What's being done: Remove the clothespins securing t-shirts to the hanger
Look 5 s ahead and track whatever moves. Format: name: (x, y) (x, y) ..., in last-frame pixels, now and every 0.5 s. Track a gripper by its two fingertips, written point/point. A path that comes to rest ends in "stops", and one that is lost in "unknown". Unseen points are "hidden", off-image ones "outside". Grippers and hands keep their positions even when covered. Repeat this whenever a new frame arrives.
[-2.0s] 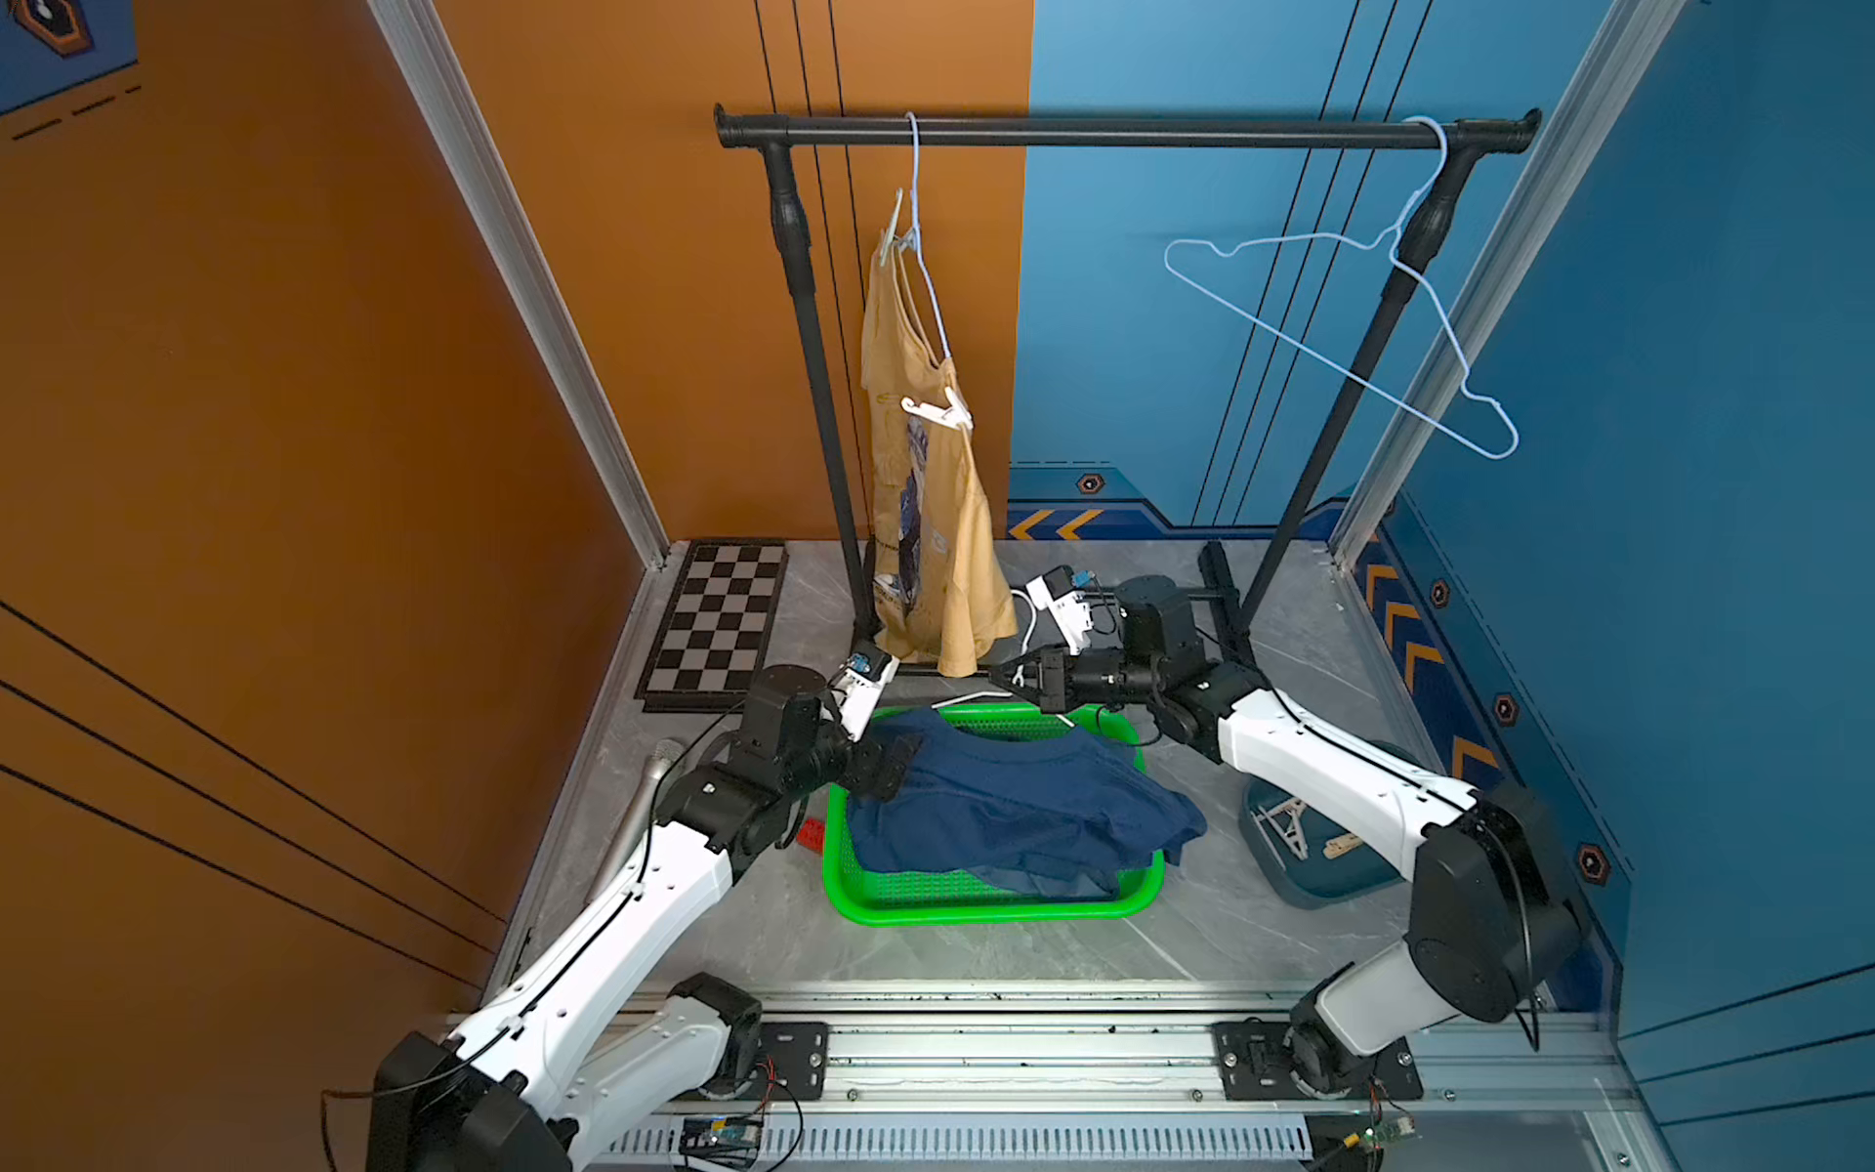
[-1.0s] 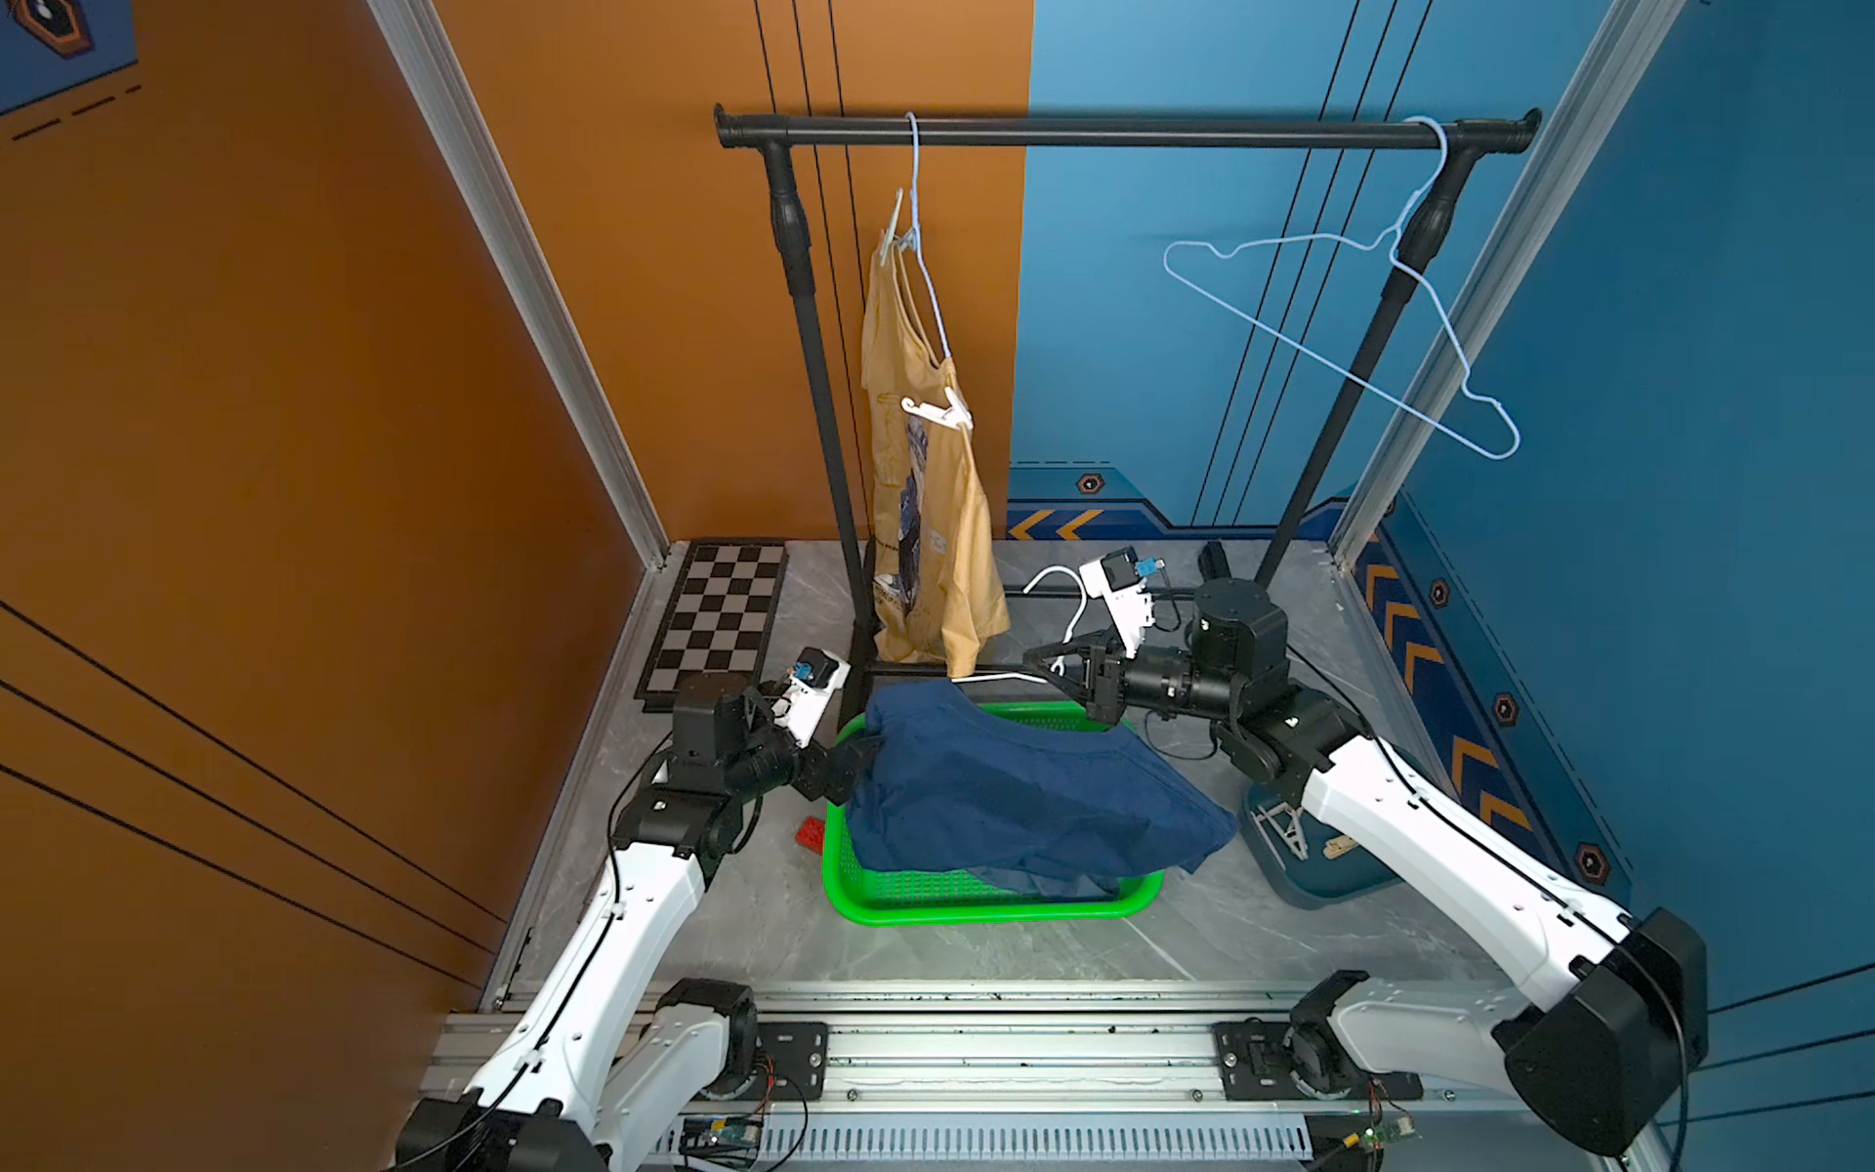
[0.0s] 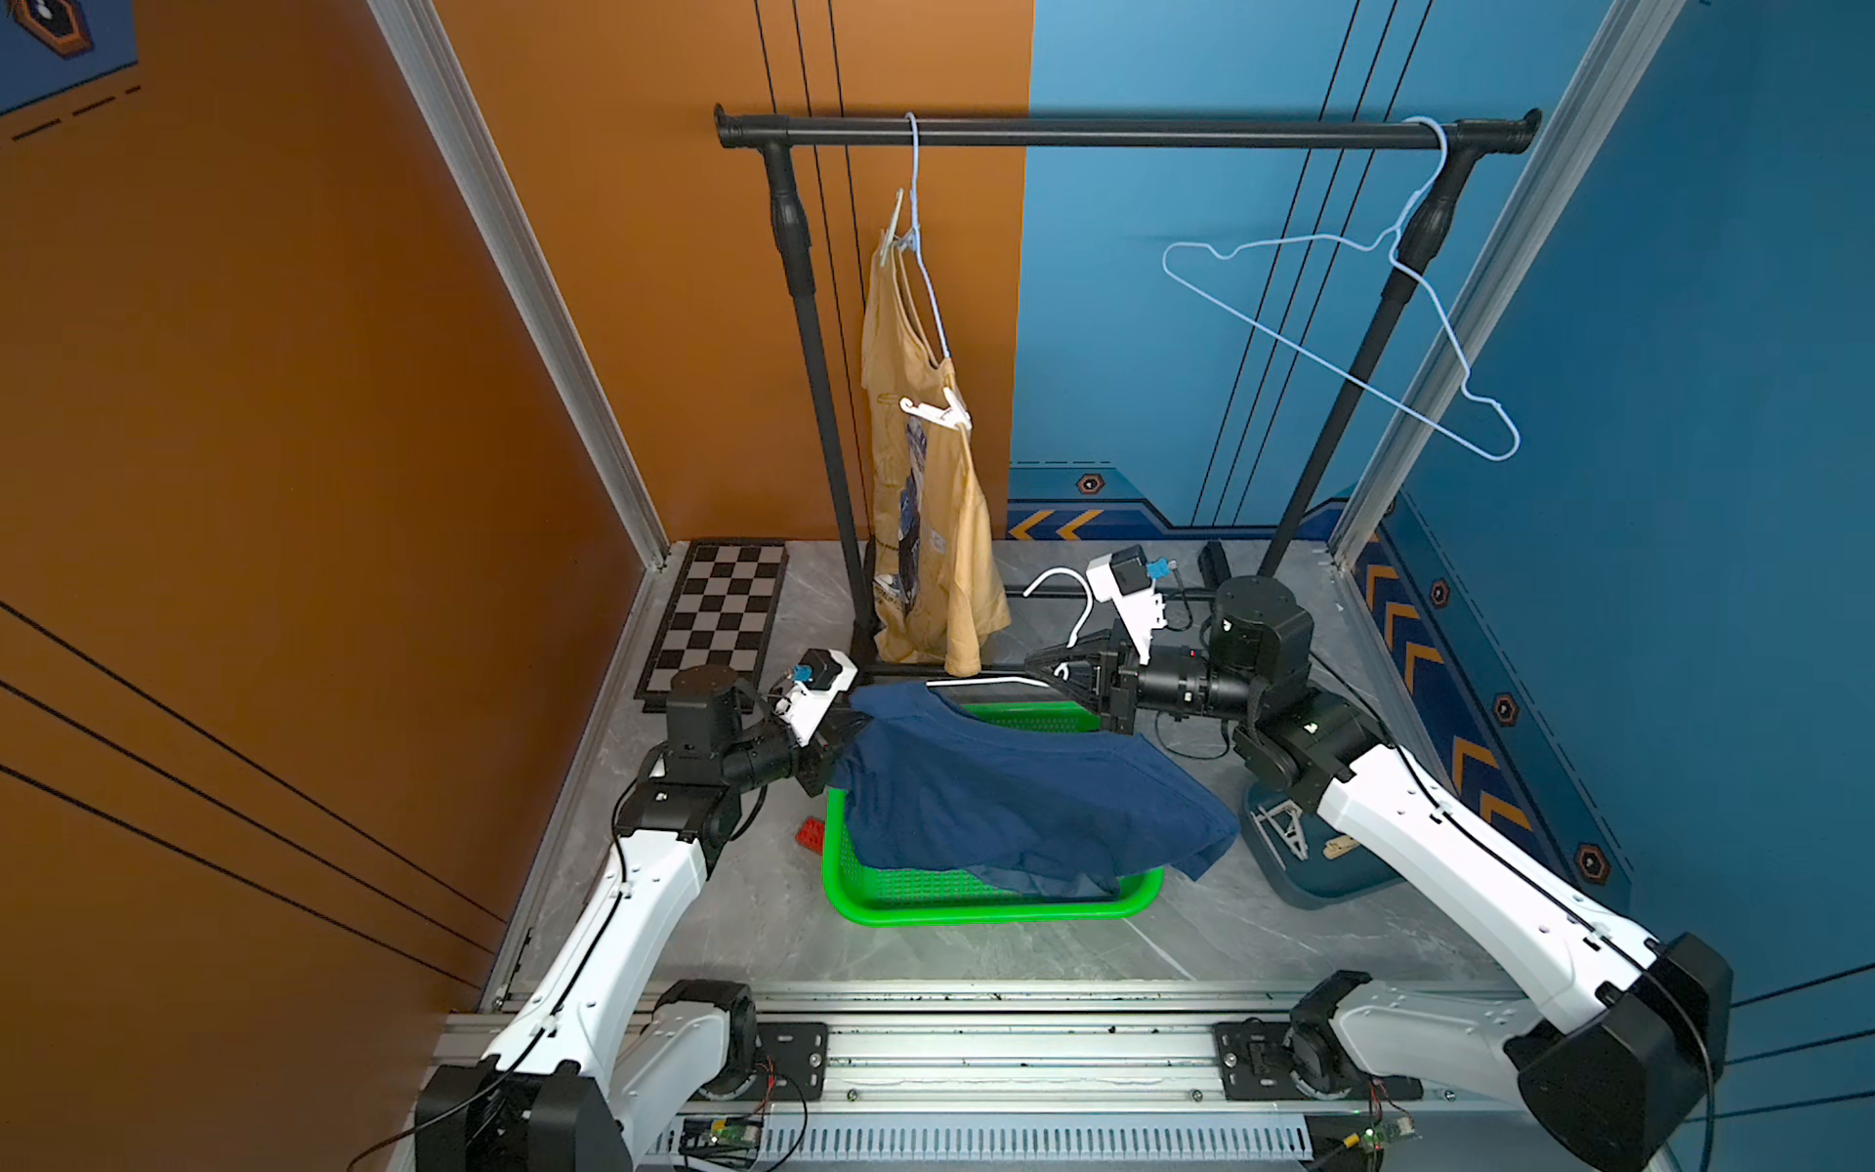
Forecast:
navy t-shirt: (1022, 794) (1016, 786) (1011, 780) (1008, 795) (1002, 805) (977, 793) (1006, 802) (1044, 816) (1026, 809) (1011, 807) (999, 810)
white wire hanger: (1049, 700) (1052, 684) (1043, 662) (960, 622) (949, 597) (1021, 586) (1056, 590) (1095, 581) (1115, 594) (1134, 633) (1154, 702)
robot's left gripper: (868, 712)/(870, 714) (836, 698)/(837, 699) (847, 693)/(849, 694) (860, 702)/(862, 703) (852, 701)/(854, 702) (773, 649)/(775, 650) (937, 700)/(939, 701) (985, 836)/(987, 838) (946, 819)/(973, 838) (927, 772)/(986, 816) (932, 709)/(986, 772)
robot's right gripper: (1027, 664)/(1028, 662) (1068, 646)/(1069, 644) (1049, 627)/(1050, 624) (972, 573)/(974, 571) (959, 542)/(960, 539) (1048, 535)/(1050, 532) (1076, 534)/(1078, 531) (1122, 524)/(1124, 521) (1131, 536)/(1133, 533) (1166, 565)/(1169, 562) (1161, 627)/(1164, 624)

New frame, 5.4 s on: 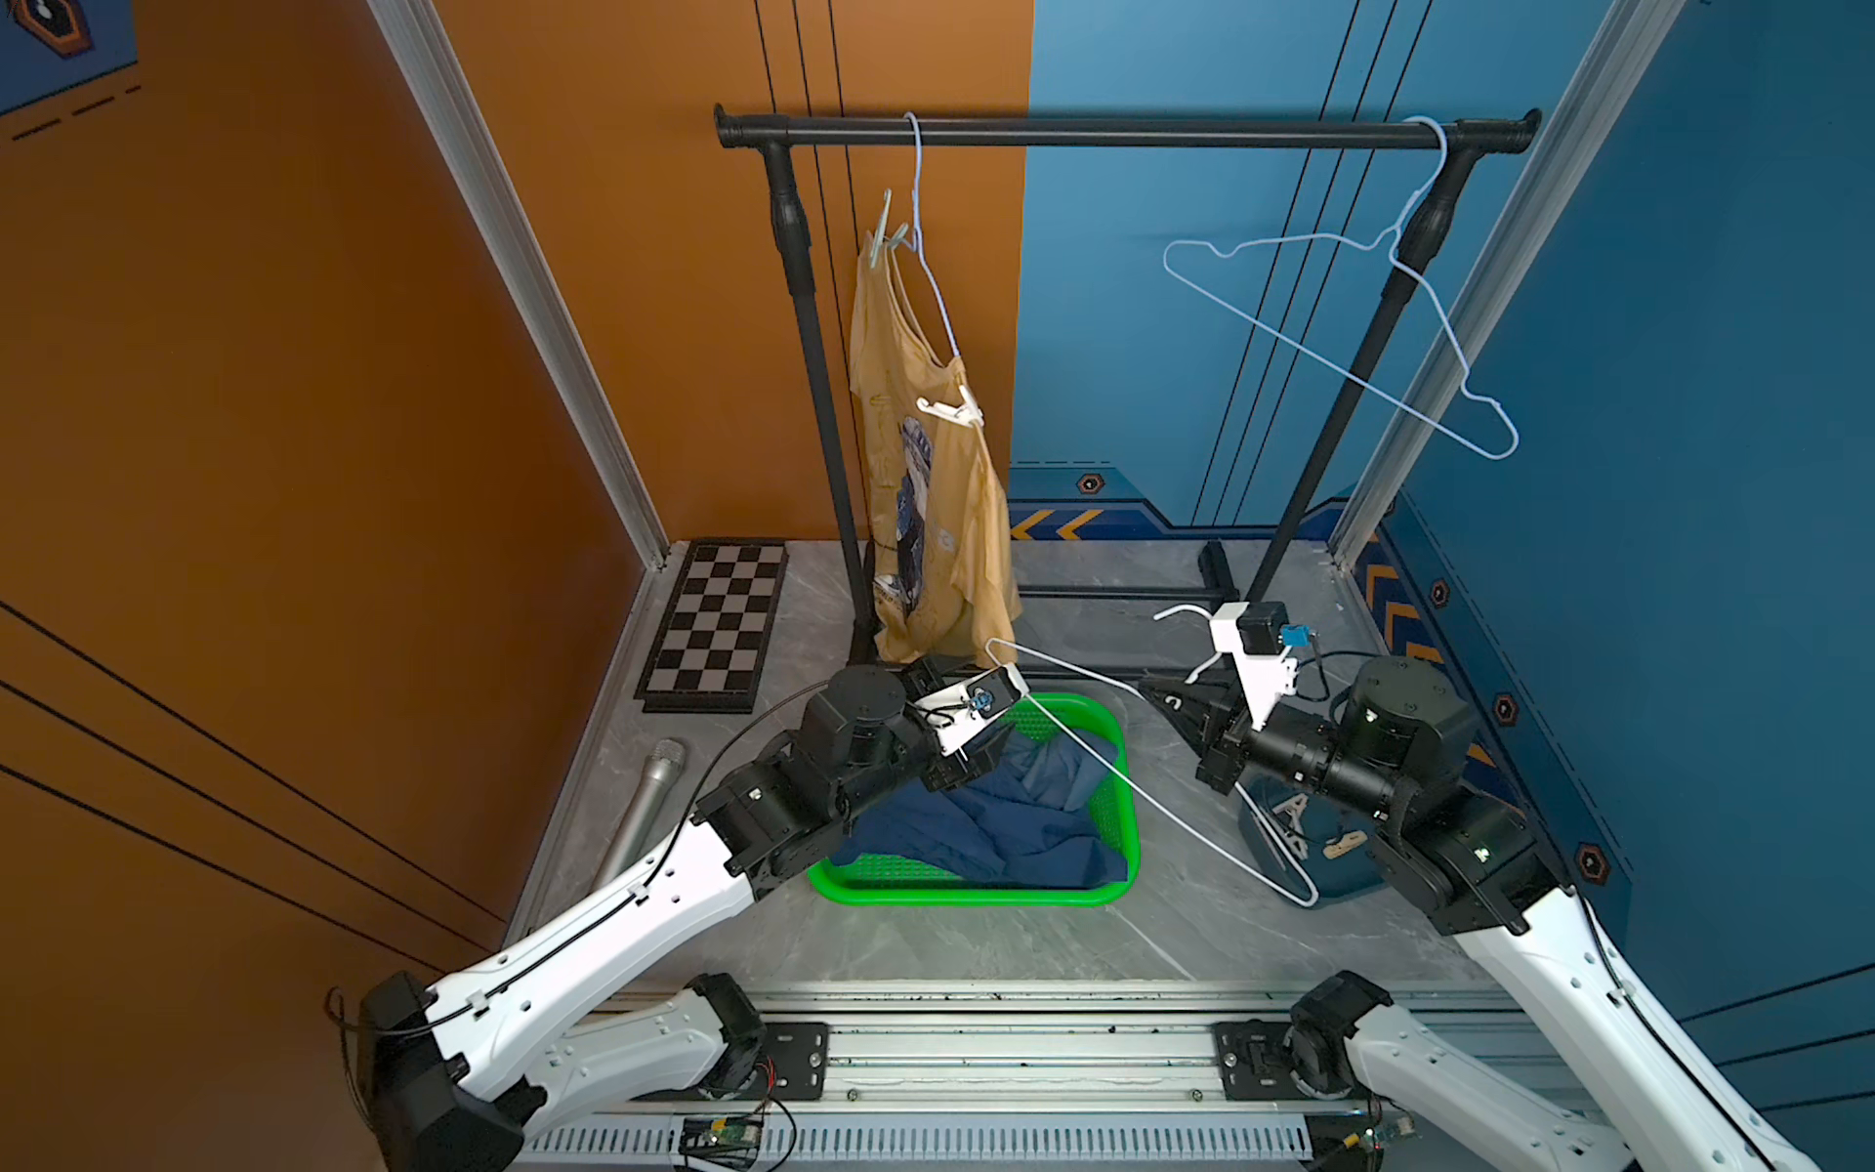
white wire hanger: (1169, 753) (1195, 773) (1217, 788) (1222, 787) (1226, 784) (1201, 758) (1157, 719) (1131, 700) (1125, 697) (1146, 671) (1180, 627)
robot's left gripper: (974, 660)/(1010, 721) (1071, 644)/(1084, 686) (1108, 655)/(1116, 696) (1135, 670)/(1140, 703) (1147, 686)/(1148, 704) (1141, 685)/(1141, 688) (1101, 662)/(1102, 665) (1071, 652)/(1071, 655) (1072, 653)/(1072, 656) (1072, 651)/(1073, 655) (1069, 618)/(1086, 674)
robot's right gripper: (1142, 684)/(1143, 681) (1161, 703)/(1163, 701) (1175, 704)/(1178, 702) (1164, 705)/(1167, 703) (1155, 704)/(1158, 701) (1170, 707)/(1197, 686) (1220, 732)/(1246, 711) (1230, 742)/(1248, 725) (1235, 737)/(1250, 723) (1238, 734)/(1241, 731) (1254, 723)/(1257, 720)

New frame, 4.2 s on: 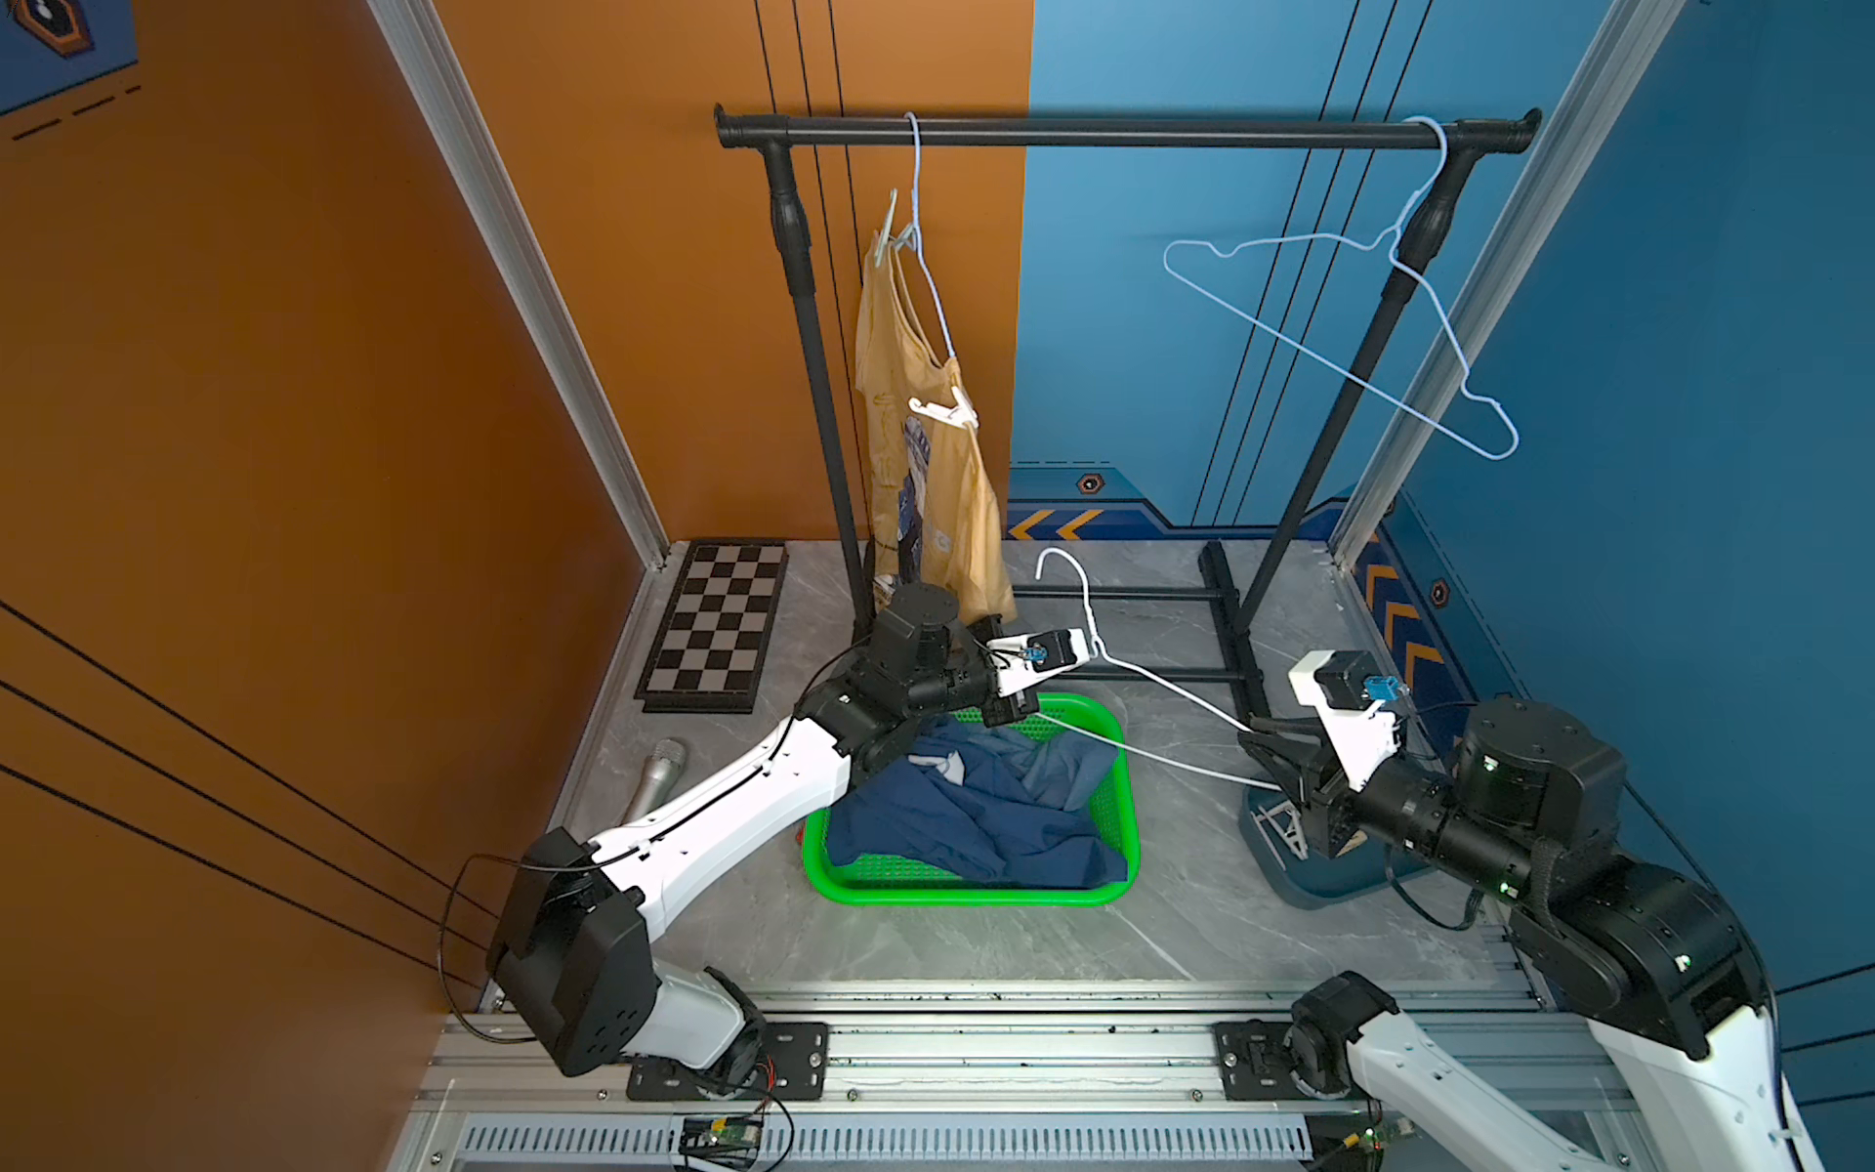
white wire hanger: (1125, 697) (1159, 653) (1193, 609) (1228, 565) (1266, 448) (1274, 354) (1279, 280) (1270, 291) (1262, 301) stops
robot's left gripper: (1072, 653)/(1072, 656) (1070, 633)/(1079, 665) (1078, 608)/(1100, 666) (1122, 530)/(1160, 584) (1140, 440)/(1190, 488) (1135, 342)/(1192, 381) (1127, 308)/(1183, 341) (1129, 313)/(1184, 346) (1135, 338)/(1189, 373) (1155, 393)/(1211, 441) (1072, 484)/(1129, 538)
robot's right gripper: (1238, 735)/(1249, 724) (1241, 732)/(1243, 729) (1269, 709)/(1272, 707) (1298, 626)/(1301, 625) (1331, 524)/(1334, 523) (1335, 431)/(1339, 431) (1333, 367)/(1336, 367) (1309, 391)/(1327, 391) (1337, 421)/(1393, 417) (1347, 481)/(1404, 473) (1262, 530)/(1313, 512)

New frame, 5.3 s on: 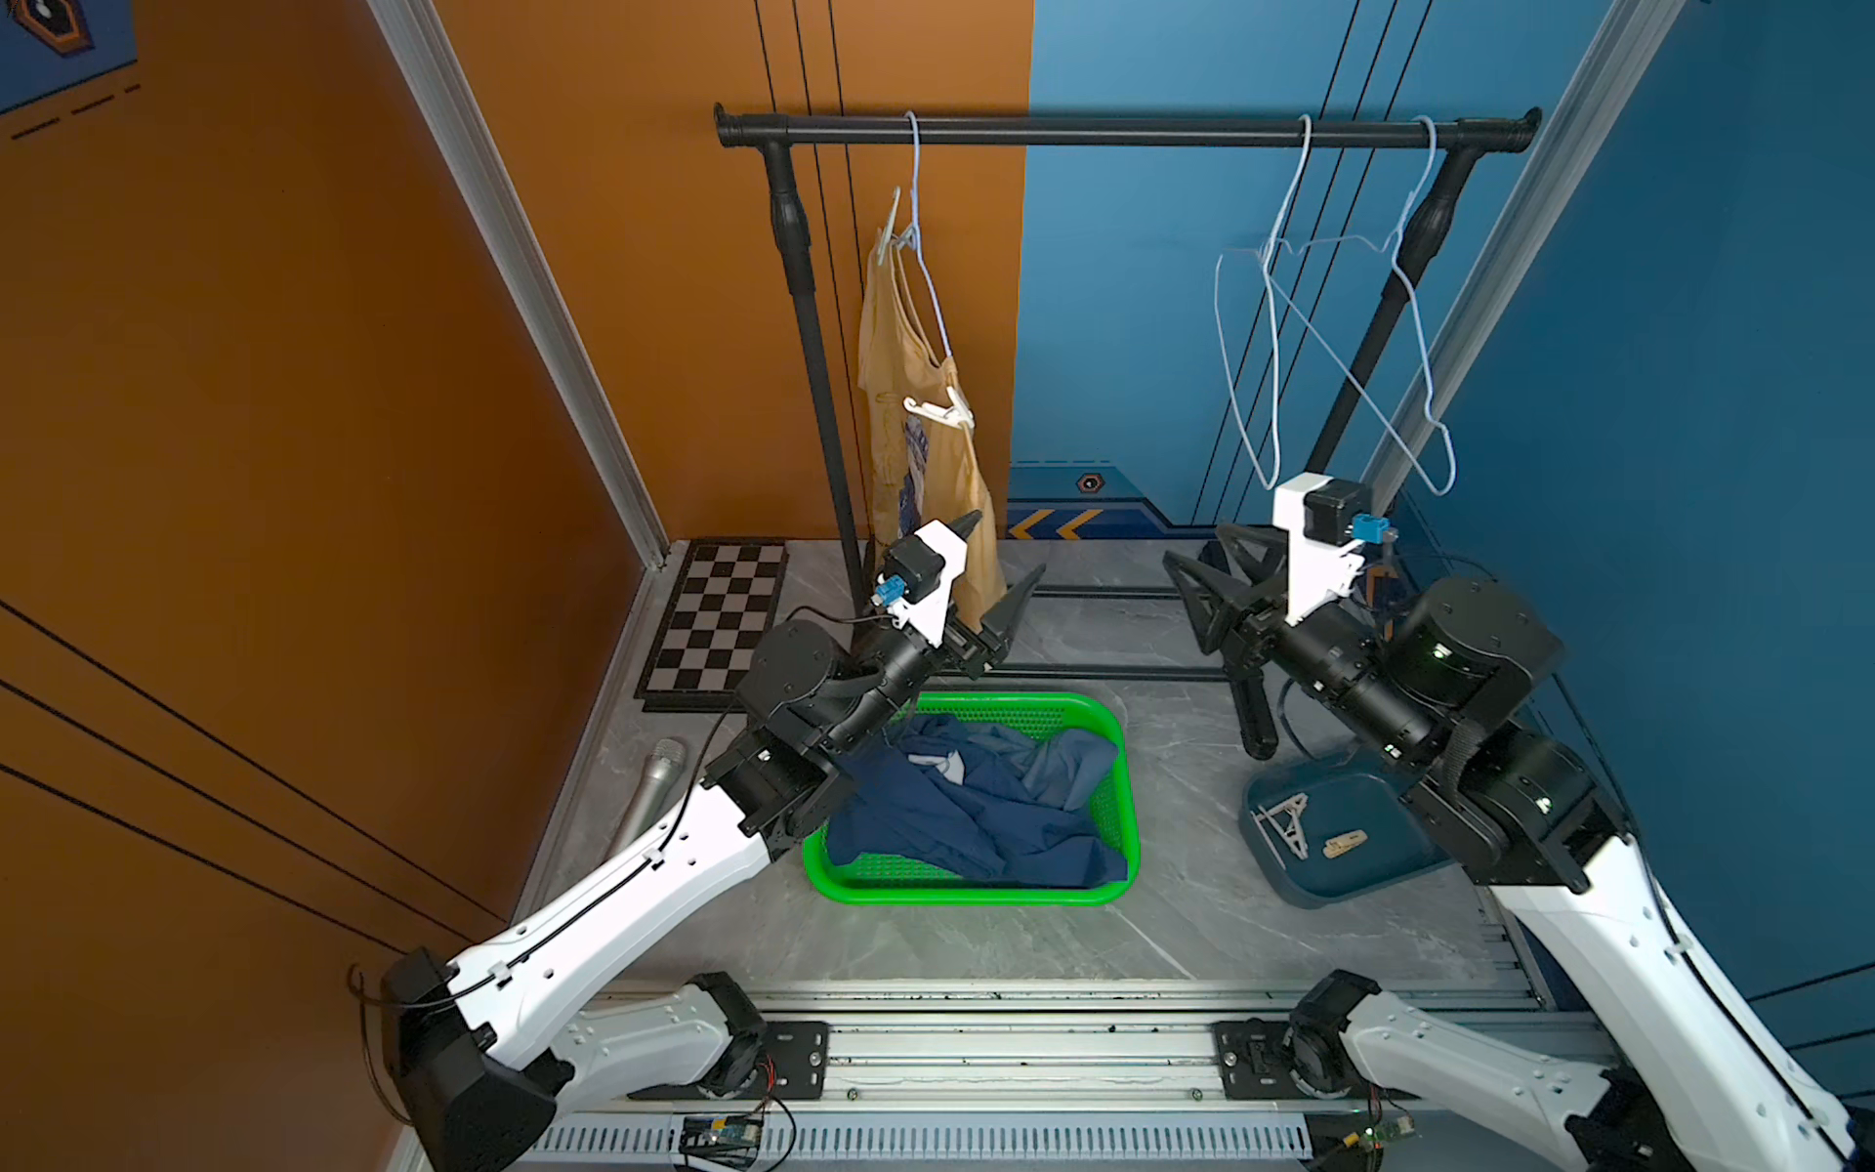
white clothespin: (941, 410) (941, 410) (941, 410) (941, 410) (941, 410) (941, 410) (950, 410) (962, 408) (971, 403) (989, 381) (1003, 356)
mint green clothespin: (891, 223) (891, 223) (891, 223) (891, 223) (891, 223) (891, 223) (884, 225) (861, 228) (841, 233) (851, 236) (857, 239)
robot's left gripper: (979, 516)/(1040, 565) (878, 520)/(944, 559) (852, 509)/(916, 542) (839, 430)/(905, 463) (828, 355)/(896, 387) (821, 304)/(892, 339) (819, 289)/(891, 325) (826, 304)/(896, 339) stops
robot's right gripper: (1167, 556)/(1216, 530) (1055, 556)/(1101, 527) (992, 526)/(1039, 495) (953, 485)/(1002, 455) (942, 462)/(993, 433) (950, 443)/(996, 420) (968, 434)/(995, 421) (981, 432)/(992, 426) (995, 425)/(998, 423) (1024, 406)/(1027, 404) (1034, 367)/(1038, 366)

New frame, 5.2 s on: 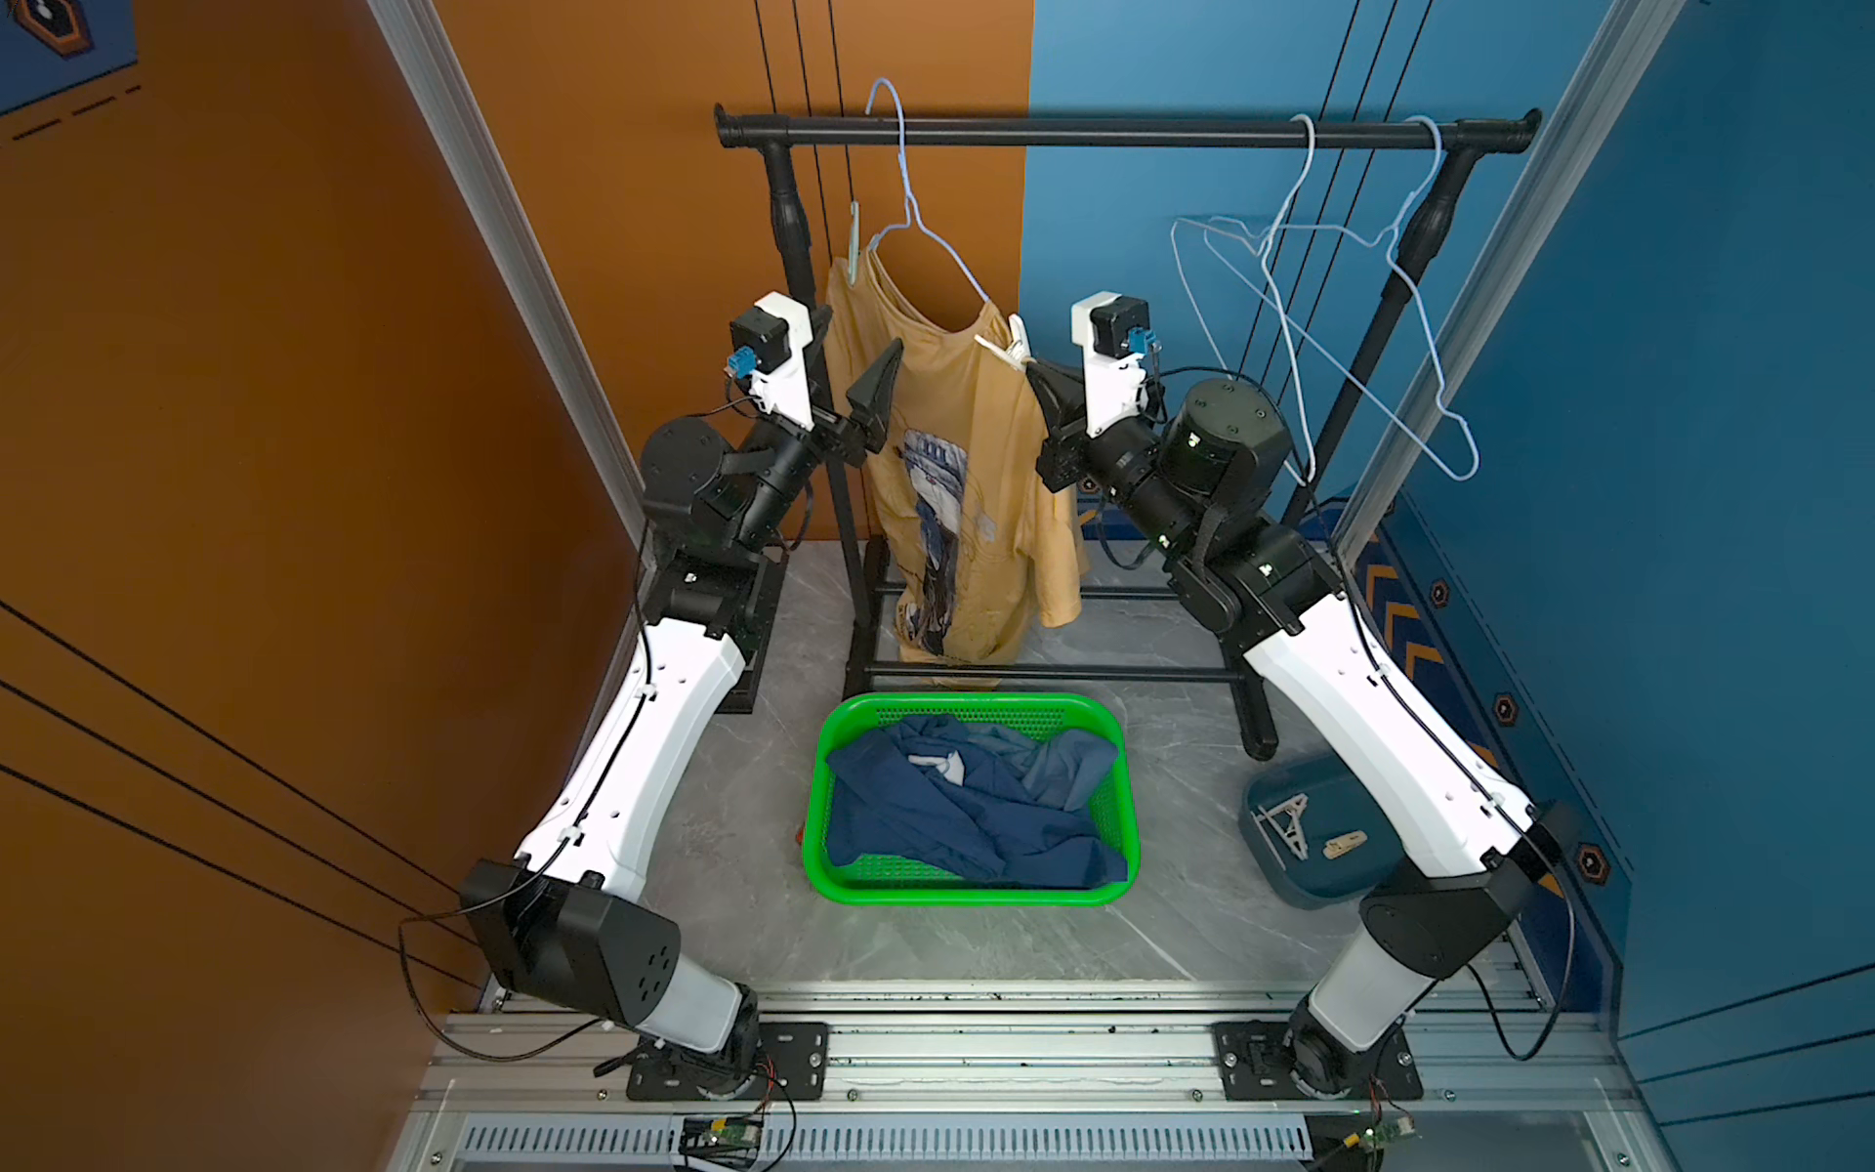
tan printed t-shirt: (952, 466) (952, 466) (952, 466) (964, 475) (972, 489) (990, 484) (1014, 466) (1010, 504) (1006, 543) (1017, 609) (990, 659)
light blue wire hanger: (929, 272) (929, 272) (926, 270) (941, 284) (945, 303) (969, 286) (1008, 246) (1009, 257) (1011, 267) (1022, 375) (982, 470)
white clothespin: (1005, 346) (1005, 346) (1008, 343) (1022, 352) (1035, 368) (1080, 363) (1145, 343) (1175, 364) (1204, 385) (1201, 478) (1142, 550)
mint green clothespin: (853, 240) (853, 240) (847, 237) (861, 255) (863, 276) (871, 258) (882, 214) (856, 230) (831, 246) (855, 349) (829, 452)
robot's left gripper: (829, 310)/(897, 342) (830, 304)/(897, 335) (832, 305)/(898, 336) (832, 306)/(898, 335) (831, 296)/(897, 325) (844, 314)/(905, 343) (848, 397)/(906, 428) (824, 527)/(882, 560) (795, 578)/(860, 617) (778, 600)/(844, 641) (791, 606)/(854, 646)
robot's right gripper: (1033, 365)/(1036, 363) (1033, 363)/(1036, 361) (1035, 361)/(1038, 360) (1051, 368)/(1054, 366) (1056, 354)/(1059, 352) (1098, 423)/(1101, 421) (1177, 367)/(1180, 364) (1271, 305)/(1274, 302) (1247, 388)/(1249, 385) (1219, 504)/(1221, 502) (1165, 562)/(1166, 560)

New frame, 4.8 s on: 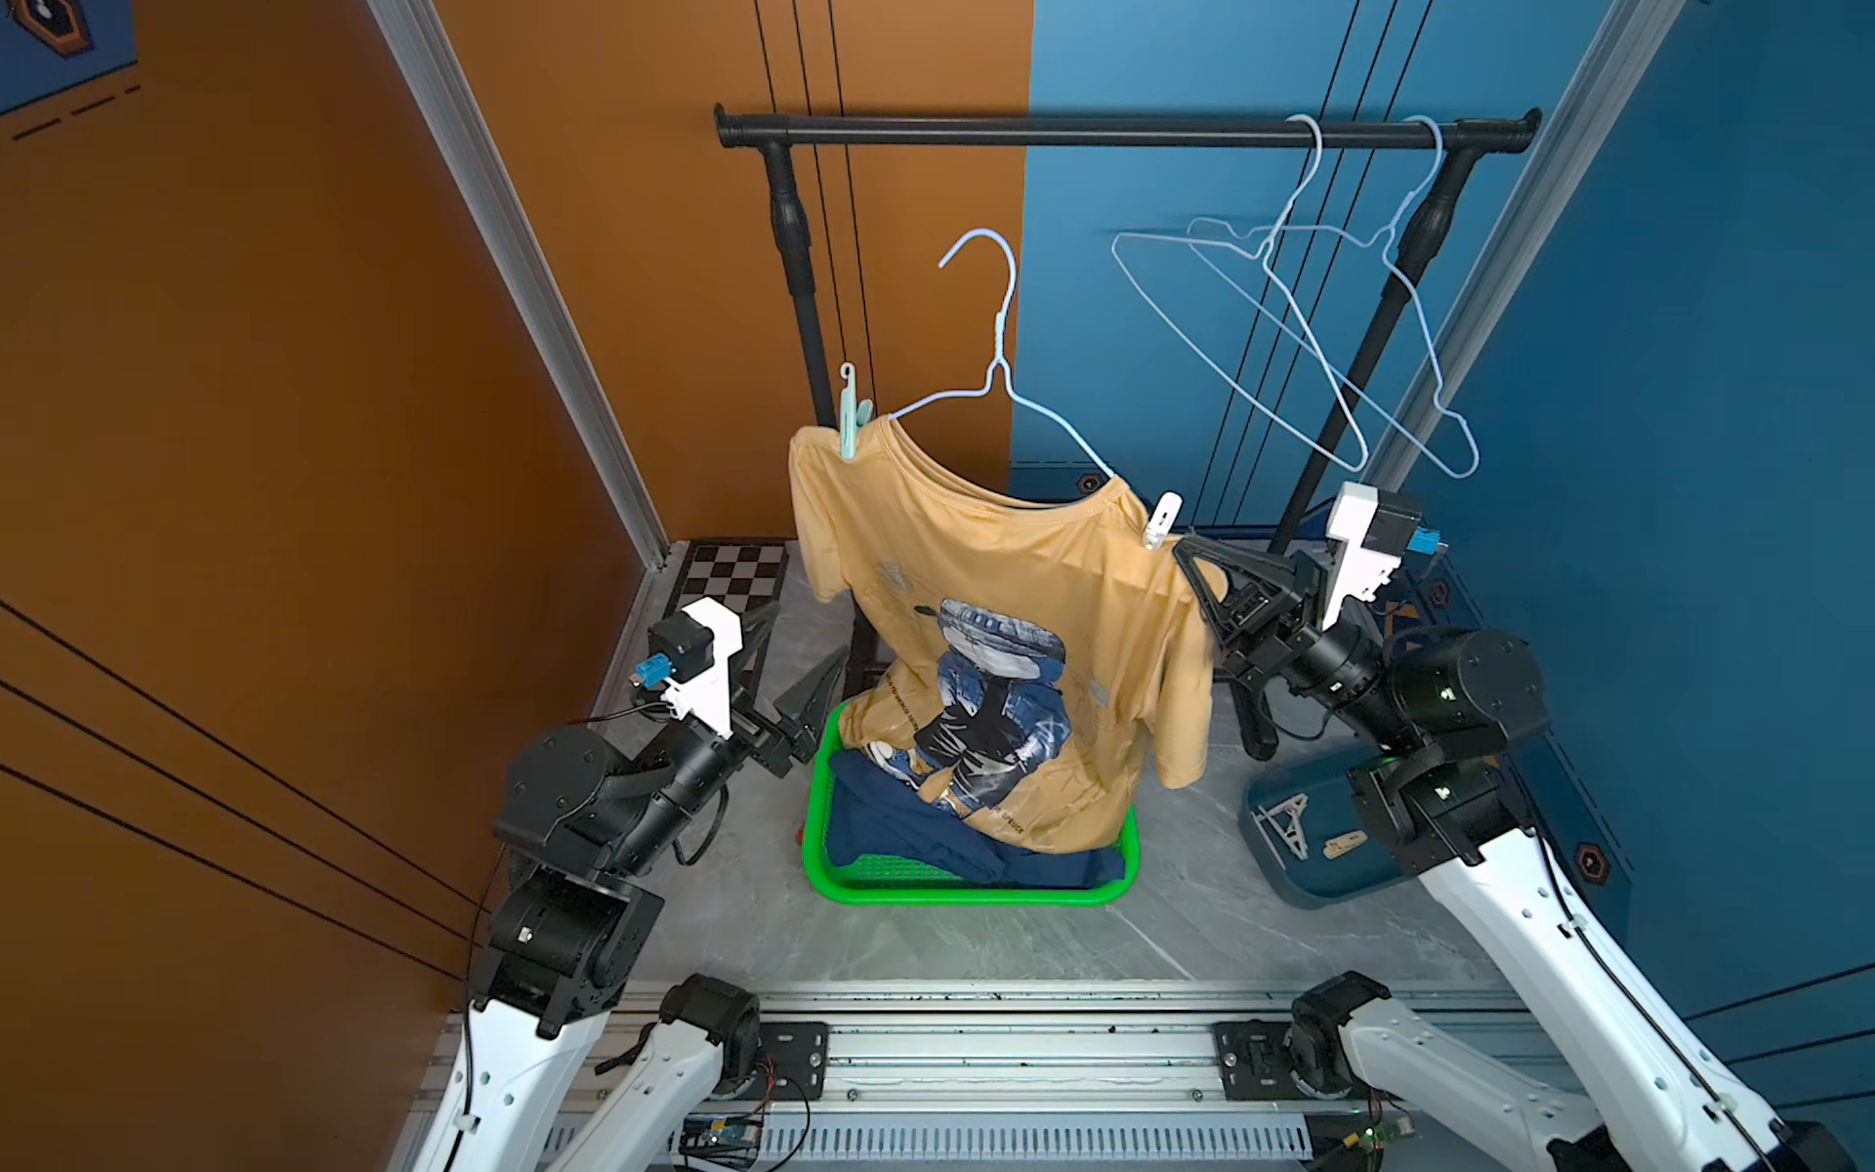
tan printed t-shirt: (999, 642) (976, 686) (974, 712) (980, 739) (981, 765) (979, 767) (979, 768) (980, 766) (981, 763) (991, 768) (1008, 779)
light blue wire hanger: (1002, 431) (952, 529) (942, 579) (942, 621) (932, 672) (936, 678) (939, 678) (944, 677) (946, 673) (957, 689) (976, 718)
white clothespin: (1163, 519) (1111, 598) (1086, 637) (1073, 675) (1058, 722) (1062, 730) (1063, 732) (1065, 732) (1070, 725) (1078, 739) (1087, 771)
mint green clothespin: (847, 410) (803, 515) (806, 567) (826, 608) hidden hidden hidden hidden hidden hidden hidden
robot's left gripper: (784, 606)/(849, 646) (802, 609)/(863, 650) (813, 621)/(873, 663) (865, 619)/(920, 657) (893, 597)/(943, 625) (910, 590)/(943, 607) (920, 600)/(946, 613) (934, 606)/(938, 608) (932, 605)/(936, 607) (947, 627)/(950, 630) (964, 659)/(968, 661)
robot's right gripper: (1181, 543)/(1182, 541) (1125, 623)/(1126, 621) (1102, 650)/(1103, 649) (1094, 695)/(1094, 693) (1083, 730)/(1084, 727) (1086, 738)/(1087, 735) (1087, 735)/(1088, 733) (1084, 741)/(1087, 735) (1086, 770)/(1115, 717) (1125, 766)/(1161, 694) (1138, 800)/(1160, 722)

